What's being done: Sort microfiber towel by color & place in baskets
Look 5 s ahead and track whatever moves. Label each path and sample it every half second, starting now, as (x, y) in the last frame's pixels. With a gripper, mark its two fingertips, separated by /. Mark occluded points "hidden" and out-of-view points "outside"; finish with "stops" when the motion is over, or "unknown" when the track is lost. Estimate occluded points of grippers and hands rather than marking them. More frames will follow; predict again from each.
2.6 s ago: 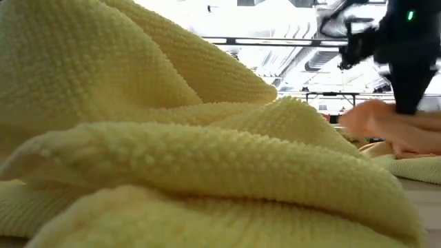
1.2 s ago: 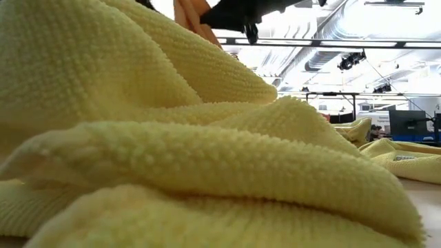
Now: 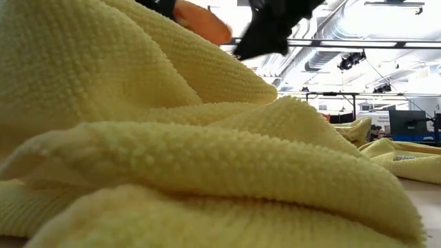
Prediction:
robot's left gripper: (198, 39)/(199, 39) (138, 12)/(138, 12) (101, 36)/(101, 36) (98, 89)/(98, 89) (92, 115)/(95, 116) (89, 97)/(100, 97) (97, 80)/(109, 82) (92, 105)/(103, 108) (80, 114)/(91, 117) (112, 87)/(123, 86) (107, 129)/(117, 131)
robot's right gripper: (235, 54)/(239, 60) (279, 115)/(285, 117) (267, 117)/(273, 121) (254, 98)/(259, 104) (258, 102)/(262, 107) stops

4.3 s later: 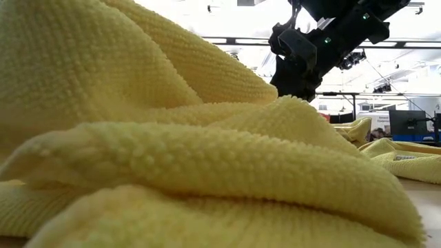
robot's left gripper: (93, 93)/(104, 94) (116, 118)/(125, 119) (112, 141)/(122, 143) (114, 143)/(124, 145) (112, 123)/(122, 124) (105, 105)/(115, 106) (109, 141)/(120, 141) (114, 139)/(124, 139) (118, 106)/(128, 105) (120, 88)/(127, 85) (114, 89)/(115, 88)

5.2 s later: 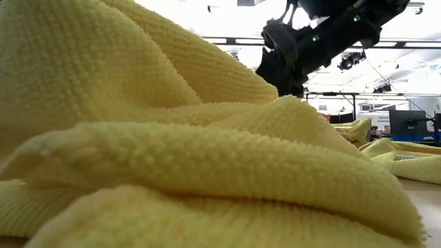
yellow microfiber towel: hidden hidden hidden hidden (237, 74) (244, 73) (251, 73) (265, 74) (292, 72) (301, 91) (298, 110)
robot's left gripper: (92, 110)/(90, 109) (61, 133)/(65, 133) (104, 141)/(104, 141) (187, 55)/(187, 55) (236, 38)/(236, 38) (231, 43)/(231, 43) (242, 30)/(242, 30) (227, 31)/(230, 26) (181, 69)/(184, 66) (164, 72)/(165, 67) (158, 76)/(159, 70)
robot's right gripper: (242, 94)/(247, 100) (241, 90)/(246, 97) (241, 91)/(245, 96) (222, 45)/(226, 51) (219, 42)/(226, 45) (229, 53)/(239, 49) (230, 59)/(237, 57) (244, 67)/(245, 67) (287, 61)/(288, 61) (305, 97)/(305, 97) (288, 123)/(290, 123)

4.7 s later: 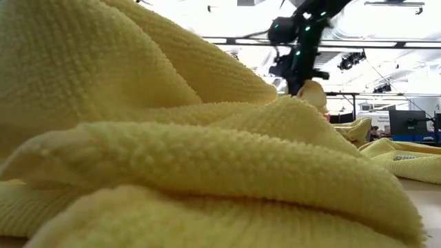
yellow microfiber towel: (303, 101) (295, 117) (299, 115) hidden hidden hidden hidden hidden hidden hidden hidden
yellow microfiber towel with tag: (407, 161) (407, 161) (407, 161) (407, 161) (407, 161) (407, 161) (407, 161) (407, 161) (406, 163) (400, 161) (361, 115)
robot's left gripper: (161, 76)/(162, 70) (155, 77)/(155, 72) (149, 85)/(149, 80) (144, 90)/(143, 85) (139, 91)/(137, 85) (139, 91)/(137, 85) (139, 91)/(137, 85) (139, 91)/(137, 85) (139, 91)/(137, 85) (143, 88)/(141, 83) (155, 67)/(152, 62)
robot's right gripper: (294, 103)/(294, 103) (287, 126)/(294, 125) (295, 92)/(307, 93) (294, 114)/(294, 114) (290, 142)/(291, 142) (293, 113)/(294, 113) (316, 83)/(325, 83) (350, 78)/(357, 77) (388, 153)/(395, 150) (388, 169)/(391, 168) (347, 95)/(348, 95)

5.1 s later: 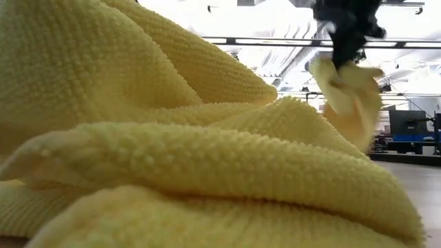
yellow microfiber towel with tag: (349, 101) (335, 81) (331, 93) (328, 114) (329, 116) (332, 121) (333, 131) stops
robot's left gripper: (156, 66)/(153, 63) (133, 42)/(128, 36) (113, 53)/(107, 48) (108, 38)/(100, 34) (112, 44)/(106, 39) stops
robot's right gripper: (336, 75)/(336, 75) (325, 55)/(325, 55) (324, 76)/(324, 76) (318, 110)/(318, 110) (318, 98)/(318, 98) (324, 111)/(325, 111) (327, 143)/(327, 143) (329, 149)/(331, 149) (317, 118)/(329, 118) (308, 104)/(320, 106) (313, 143)/(325, 142)

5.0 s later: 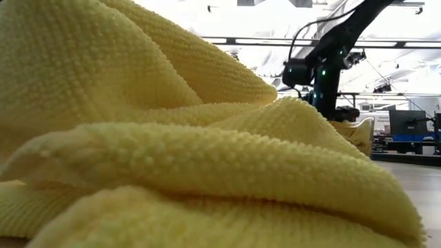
yellow microfiber towel: (169, 141) (169, 141) (169, 141) (169, 141) (169, 141) (169, 141) (169, 141) (168, 142) (172, 156) (134, 160) (103, 160)
robot's right gripper: (313, 143)/(325, 142) (315, 139)/(327, 138) (313, 107)/(325, 109) (311, 88)/(322, 91) (302, 65)/(311, 74) (318, 69)/(314, 80) (285, 68)/(272, 82) (238, 91)/(221, 101) (227, 188)/(214, 187) (146, 160)/(145, 160) (154, 142)/(154, 142)

